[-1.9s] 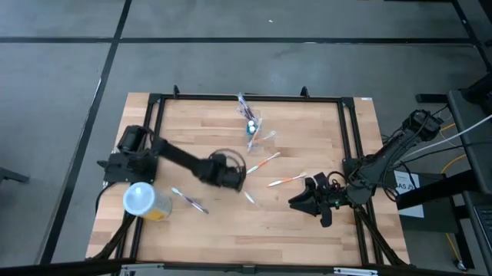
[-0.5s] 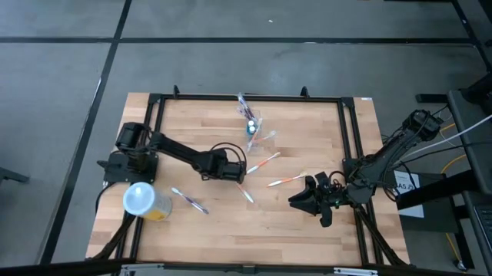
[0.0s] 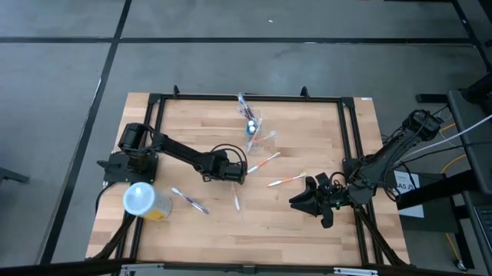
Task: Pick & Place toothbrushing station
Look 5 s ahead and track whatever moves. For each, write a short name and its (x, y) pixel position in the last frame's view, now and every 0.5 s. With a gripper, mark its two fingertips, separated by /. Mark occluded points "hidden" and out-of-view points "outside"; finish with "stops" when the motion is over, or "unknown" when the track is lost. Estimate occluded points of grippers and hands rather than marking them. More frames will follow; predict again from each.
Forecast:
orange and white toothbrush: (234, 193) (240, 189) hidden hidden hidden hidden (247, 134) stops
purple and white toothbrush: (191, 201) (191, 201) (191, 201) (191, 201) (191, 201) (191, 201) (191, 201) (191, 201) (191, 201) (192, 201) (198, 192)
robot's left gripper: (229, 172)/(232, 171) (236, 168)/(236, 168) (234, 131)/(234, 131) (234, 104)/(234, 104) (244, 117)/(244, 117) (247, 128)/(247, 128) (247, 126)/(251, 127) (230, 128)/(237, 131) (200, 182)/(205, 185) (185, 203)/(188, 206) (198, 198)/(202, 201)

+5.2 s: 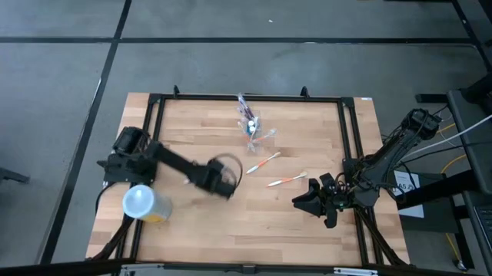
purple and white toothbrush: (204, 183) (206, 154) (205, 146) (208, 147) (222, 154) (224, 157) hidden hidden hidden hidden hidden
robot's left gripper: (208, 176)/(211, 179) (202, 141)/(206, 143) (184, 138)/(187, 140) (190, 155)/(193, 157) (228, 166)/(230, 168) (228, 164)/(228, 167) (237, 163)/(235, 171) (242, 166)/(239, 174) (241, 164)/(240, 168) (240, 164)/(240, 164) (258, 148)/(258, 148)
robot's right gripper: (294, 205)/(292, 201) (295, 205)/(293, 201) (297, 208)/(295, 203) (300, 207)/(298, 203) (299, 204)/(298, 199) (296, 210)/(295, 206) (294, 212)/(293, 208) (294, 214)/(293, 210) stops

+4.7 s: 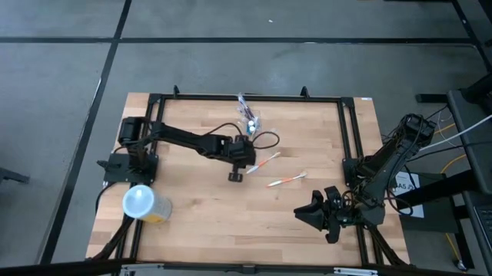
purple and white toothbrush: hidden hidden (258, 107) (256, 109) (254, 110) (252, 112) (250, 113) stops
robot's left gripper: (248, 162)/(248, 162) (258, 133)/(258, 134) (260, 95)/(260, 95) (259, 87)/(259, 87) (261, 93)/(261, 93) (253, 100)/(253, 100) (252, 104)/(253, 105) (246, 91)/(250, 96) (234, 129)/(237, 135) (240, 176)/(242, 181) (251, 168)/(253, 174)
robot's right gripper: (295, 215)/(294, 211) (295, 215)/(294, 211) (295, 214)/(294, 210) (295, 214)/(294, 210) (297, 216)/(296, 211) (299, 215)/(298, 211) (299, 215)/(298, 211) (299, 216)/(298, 211) (299, 211)/(298, 207) stops

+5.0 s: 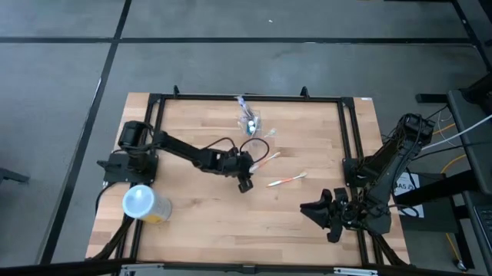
orange and white toothbrush: (263, 163) (263, 163) (263, 163) (263, 165) (266, 171) (275, 177) (273, 186) (274, 178) (275, 171) (272, 156) (264, 140)
robot's left gripper: (251, 168)/(253, 174) (249, 165)/(252, 171) (249, 169)/(252, 174) (247, 173)/(247, 174) (254, 181)/(254, 182) (258, 193)/(258, 194) (256, 201)/(256, 201) (256, 200)/(256, 201) (247, 193)/(249, 198) (226, 188)/(229, 196) (221, 186)/(222, 192)
robot's right gripper: (301, 210)/(300, 206) (303, 212)/(302, 208) (303, 212)/(302, 208) (303, 212)/(302, 208) (303, 212)/(302, 207) (285, 196)/(286, 192) (276, 186)/(278, 179) (273, 183)/(274, 181) (277, 178)/(278, 177) (273, 153)/(274, 152) (270, 129)/(270, 128)

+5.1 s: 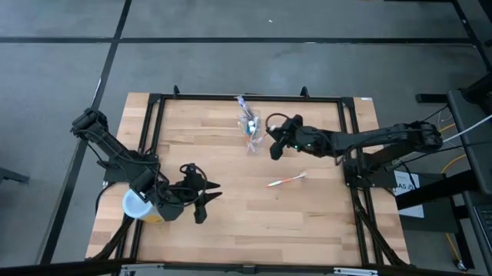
orange and white toothbrush: (262, 138) (255, 139) (254, 144) stops
orange and white toothbrush: (287, 180) (287, 180) (287, 180) (287, 180) (287, 180) (287, 180) (287, 180) (286, 181) (281, 183) (267, 170) (261, 163)
robot's left gripper: (221, 186)/(222, 192) (220, 186)/(222, 193) (220, 188)/(221, 195) (227, 188)/(228, 195) (259, 191)/(259, 197) (271, 185)/(272, 191) (272, 182)/(273, 187) (268, 182)/(269, 186) (264, 188)/(264, 188) (250, 179)/(251, 180) (244, 181)/(244, 181)
robot's right gripper: (267, 130)/(268, 129) (255, 137)/(256, 136) (251, 138)/(258, 132) (272, 154)/(276, 147) (294, 172)/(297, 166) (300, 180)/(302, 174) (306, 181)/(307, 174) (307, 182)/(308, 175) (308, 185)/(308, 177) (299, 189)/(301, 181) (276, 174)/(276, 167)

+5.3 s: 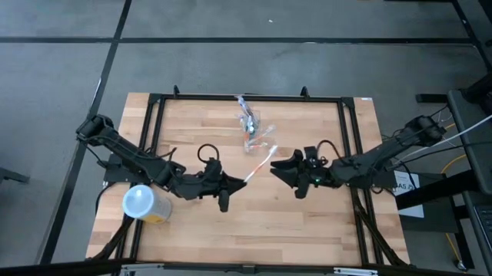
orange and white toothbrush: (261, 165) (261, 170) (260, 166) (259, 152) (257, 140) (254, 138) (254, 140) (255, 142) stops
robot's left gripper: (246, 182)/(246, 183) (246, 187)/(246, 188) (245, 186)/(245, 187) (228, 177)/(230, 181) (210, 174)/(212, 182) (200, 171)/(202, 178) (193, 173)/(195, 180) (193, 172)/(195, 179) (193, 168)/(195, 175) (217, 167)/(216, 171) (202, 150)/(202, 153)
robot's right gripper: (271, 170)/(271, 164) (265, 163)/(266, 158) (266, 166)/(266, 165) (263, 149)/(263, 149) (255, 134)/(256, 133) (251, 130)/(251, 130) (251, 134)/(252, 133) (252, 133)/(253, 130) (278, 126)/(277, 121) (300, 134)/(296, 129) (295, 142)/(292, 137)

